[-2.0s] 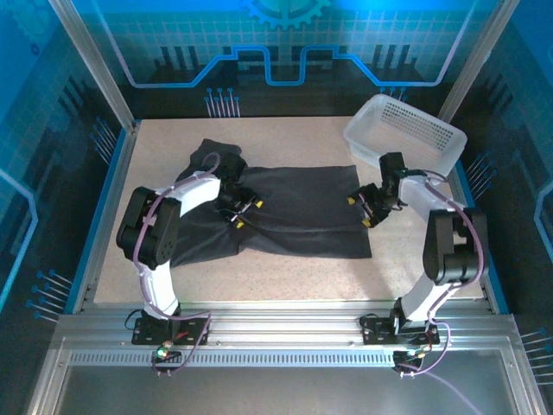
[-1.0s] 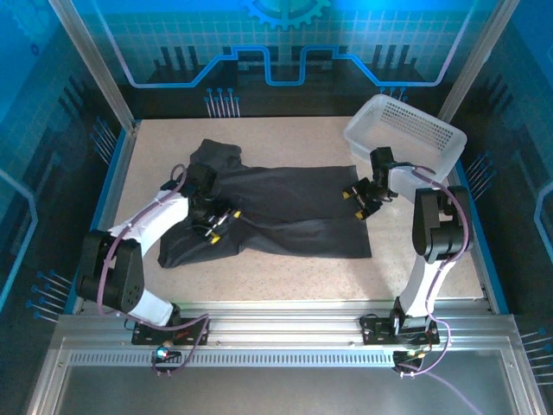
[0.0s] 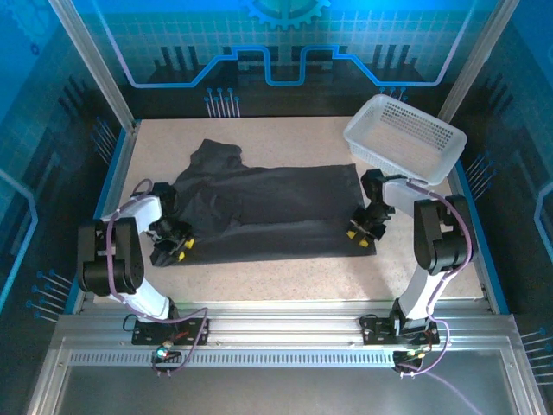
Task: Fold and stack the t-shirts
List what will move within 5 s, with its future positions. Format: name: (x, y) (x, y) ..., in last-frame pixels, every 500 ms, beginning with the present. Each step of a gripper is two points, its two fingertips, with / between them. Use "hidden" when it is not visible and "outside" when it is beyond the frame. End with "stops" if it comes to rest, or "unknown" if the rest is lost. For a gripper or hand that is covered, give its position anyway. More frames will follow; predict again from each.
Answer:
robot's left gripper: (182, 256)/(188, 248) (181, 245)/(191, 234) (196, 246)/(204, 236) (191, 255)/(198, 244) (188, 178)/(197, 167) (192, 149)/(201, 140) (206, 151)/(215, 144) (209, 155)/(210, 155) (208, 135)/(208, 135) (209, 144)/(209, 144) (209, 143)/(209, 143)
robot's right gripper: (353, 238)/(361, 244) (358, 233)/(369, 239) (341, 243)/(352, 247) (340, 256)/(351, 260) (328, 201)/(343, 207) (324, 172)/(337, 178) (325, 179)/(338, 186) (332, 183)/(344, 189) (344, 172)/(354, 178) (347, 167)/(356, 173) (351, 174)/(363, 180)

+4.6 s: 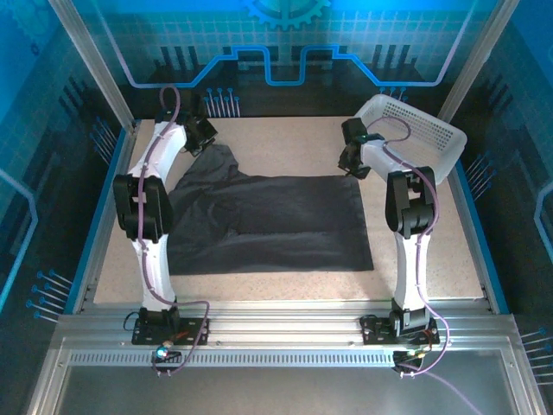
dark gray t-shirt: (255, 221) (255, 221) (255, 221) (255, 221) (255, 221) (256, 222) (257, 222) (258, 224) (259, 233) (259, 239) (259, 239)
robot's left gripper: (209, 144)/(209, 143) (208, 143)/(209, 143) (208, 150)/(209, 149) (208, 153)/(209, 153) (207, 156)/(208, 156) (208, 157)/(208, 157) (206, 158)/(206, 158) (181, 181)/(181, 181) (169, 237)/(170, 237) (167, 249)/(167, 249) (170, 260)/(170, 260)
robot's right gripper: (347, 168)/(357, 173) (351, 171)/(364, 176) (354, 154)/(362, 156) (350, 164)/(362, 166) (346, 177)/(358, 182) (350, 177)/(359, 181) (354, 177)/(354, 177) (355, 176)/(355, 176) (362, 208)/(362, 208) (364, 209)/(364, 210) (365, 212)/(372, 214)

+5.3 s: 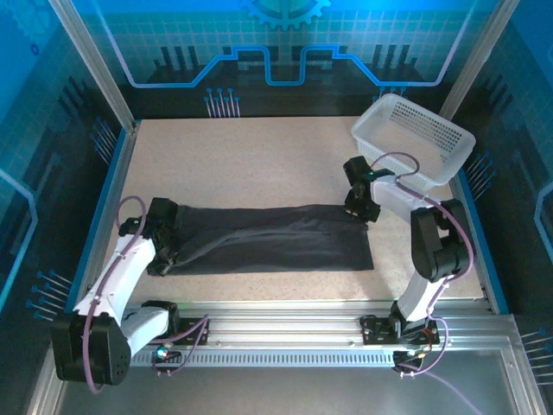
robot's left gripper: (169, 261)/(170, 261) (169, 263)/(170, 262) (171, 268)/(178, 260) (160, 203)/(169, 192) (162, 207)/(170, 198) (163, 211)/(169, 205) (155, 213)/(155, 213) (151, 214)/(157, 204) (193, 229)/(202, 220) (206, 232)/(209, 228) (213, 233)/(213, 233)
robot's right gripper: (357, 214)/(361, 216) (359, 228)/(359, 228) (350, 214)/(351, 214) (340, 212)/(345, 214) (341, 217)/(346, 219) (341, 217)/(347, 219) (346, 216)/(348, 217) (345, 205)/(350, 207) (314, 186)/(326, 189) (296, 186)/(309, 190) (298, 190)/(310, 193)

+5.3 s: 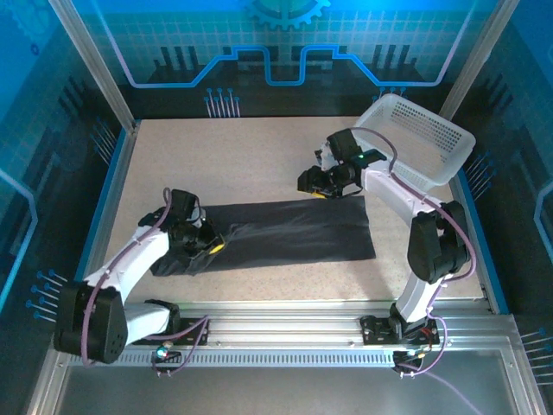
dark gray t-shirt: (262, 235) (260, 237) (260, 237) (260, 237) (260, 237) (260, 237) (261, 236) (262, 235) (262, 235) (262, 235) (270, 219)
robot's left gripper: (221, 245)/(222, 245) (235, 266)/(235, 265) (223, 267)/(233, 259) (177, 259)/(186, 248) (178, 245)/(183, 240) (178, 239)/(178, 239) (171, 225)/(172, 225) (169, 219)/(169, 219) (161, 221)/(169, 215) (190, 242)/(196, 235) (208, 207)/(212, 202)
robot's right gripper: (299, 190)/(311, 193) (303, 199)/(314, 203) (306, 207)/(317, 211) (312, 214)/(324, 218) (319, 217)/(331, 222) (321, 218)/(332, 222) (322, 218)/(333, 223) (322, 218)/(334, 223) (322, 217)/(334, 221) (329, 201)/(340, 203) (340, 214)/(352, 215)

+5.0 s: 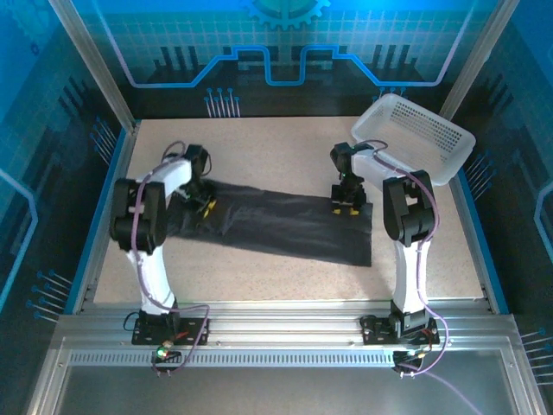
dark gray t-shirt: (268, 220) (296, 203) (301, 202) (300, 202) (300, 202) (297, 204) (293, 207) (292, 207) (292, 207) (292, 204) (291, 198)
robot's left gripper: (206, 214)/(210, 209) (263, 150)/(266, 145) (278, 139)/(284, 128) (282, 204)/(291, 196) (280, 284)/(292, 277) (282, 284)/(282, 284) (260, 289)/(260, 289) (260, 289)/(260, 289) (260, 289)/(260, 289) (260, 289)/(261, 289) (270, 241)/(270, 241)
robot's right gripper: (339, 213)/(350, 214) (333, 248)/(345, 250) (323, 238)/(337, 244) (345, 243)/(358, 248) (344, 258)/(351, 258) (344, 268)/(345, 268) (330, 273)/(343, 275) (328, 284)/(339, 286) (326, 282)/(341, 285) (327, 285)/(329, 285) (327, 241)/(327, 241)

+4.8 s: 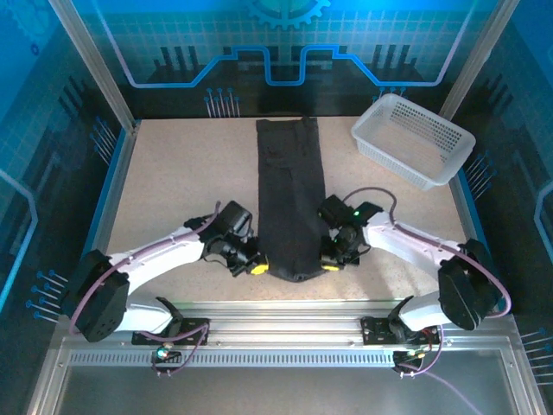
dark gray t-shirt: (291, 201) (291, 191) (291, 180) (290, 171) (290, 171) (290, 172) (290, 180) (289, 187) stops
robot's left gripper: (265, 269)/(266, 268) (267, 187)/(267, 187) (266, 173)/(266, 172) (251, 201)/(259, 190) (262, 220)/(265, 211) (265, 215)/(265, 214) (259, 254)/(260, 254) (255, 219)/(256, 219) (252, 170)/(254, 165) (259, 185)/(266, 171) (307, 222)/(313, 204)
robot's right gripper: (328, 266)/(328, 266) (321, 190)/(321, 190) (314, 174)/(318, 176) (323, 186)/(335, 192) (318, 216)/(329, 224) (321, 214)/(321, 215) (324, 254)/(325, 254) (323, 217)/(323, 217) (306, 156)/(312, 161) (315, 161)/(327, 170) (346, 184)/(358, 196)

